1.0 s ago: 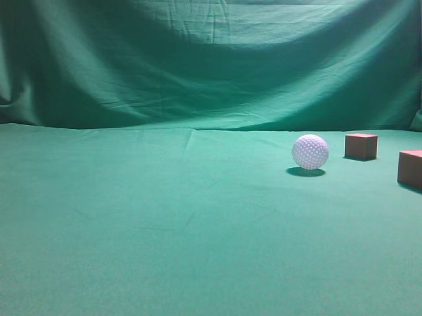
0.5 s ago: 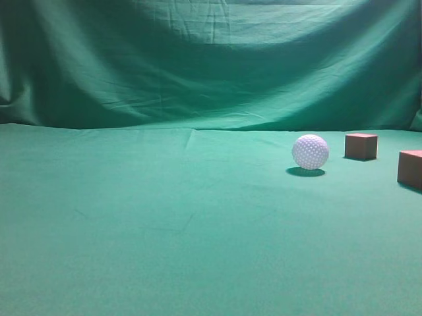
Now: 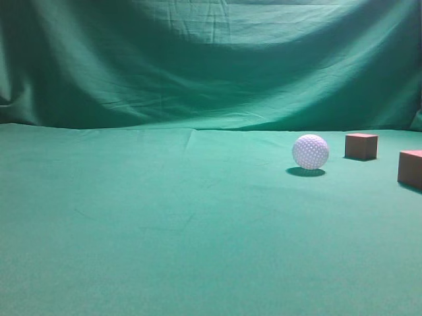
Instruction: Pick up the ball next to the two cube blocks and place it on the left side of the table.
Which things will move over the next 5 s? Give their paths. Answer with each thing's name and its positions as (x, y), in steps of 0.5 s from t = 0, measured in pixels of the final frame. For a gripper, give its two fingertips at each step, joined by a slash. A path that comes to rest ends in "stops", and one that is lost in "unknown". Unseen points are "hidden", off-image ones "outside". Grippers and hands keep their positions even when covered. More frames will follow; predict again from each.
white golf ball: (311, 152) (311, 152) (311, 152) (311, 152) (311, 152) (311, 152) (288, 145) (194, 113) (100, 82) (69, 119) (50, 142)
robot's right gripper: outside outside outside outside (342, 55)/(342, 55) (284, 107)/(317, 107) (284, 165)/(317, 159) (263, 124)/(281, 123) (81, 88)/(104, 92) (29, 137)/(53, 137) (13, 151)/(59, 148)

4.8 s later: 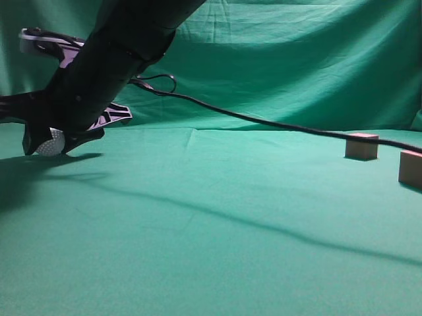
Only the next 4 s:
robot's right gripper: (24, 150)/(49, 148) (27, 96)/(69, 98) outside outside stops

